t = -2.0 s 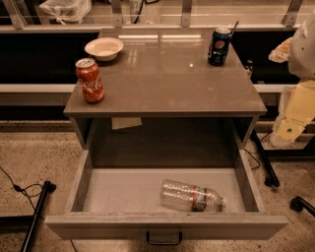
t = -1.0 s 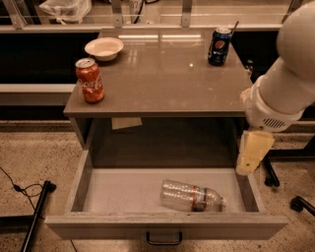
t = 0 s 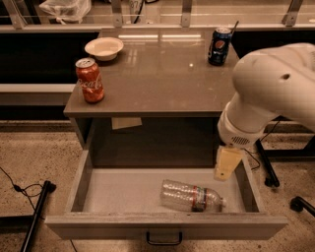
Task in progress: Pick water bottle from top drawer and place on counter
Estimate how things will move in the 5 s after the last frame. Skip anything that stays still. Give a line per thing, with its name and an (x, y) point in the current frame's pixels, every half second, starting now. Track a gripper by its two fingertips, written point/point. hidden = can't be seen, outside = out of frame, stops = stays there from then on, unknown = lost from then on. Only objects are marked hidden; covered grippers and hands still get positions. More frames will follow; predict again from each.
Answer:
clear plastic water bottle: (192, 197) (192, 197) (192, 197) (192, 197) (192, 197) (192, 197) (192, 195) (193, 194) (201, 182) (211, 158) (217, 123)
robot gripper with yellow fingers: (221, 178)/(224, 120) (211, 176)/(215, 138) (210, 183)/(213, 147) (205, 192)/(208, 161) (200, 198)/(204, 170) (198, 201)/(202, 175) (196, 204)/(200, 182) (196, 204)/(199, 185) (204, 192)/(204, 171) (215, 168)/(212, 145) (222, 132)/(218, 109)

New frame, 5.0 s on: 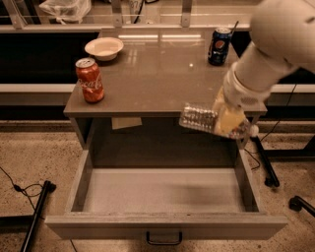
clear plastic water bottle: (217, 123) (204, 92) (193, 80) (188, 85) (186, 87) (185, 87) (184, 87) (182, 83) (181, 76) (180, 73) (180, 73)
robot gripper with yellow fingers: (222, 132)/(218, 109) (208, 102)/(204, 80) (197, 89)/(192, 68) (192, 93)/(188, 73) (190, 95)/(186, 75) (189, 96)/(185, 75) (188, 96)/(184, 75) (191, 105)/(187, 60) (196, 107)/(188, 57) (206, 109)/(198, 52) (217, 112)/(210, 50)

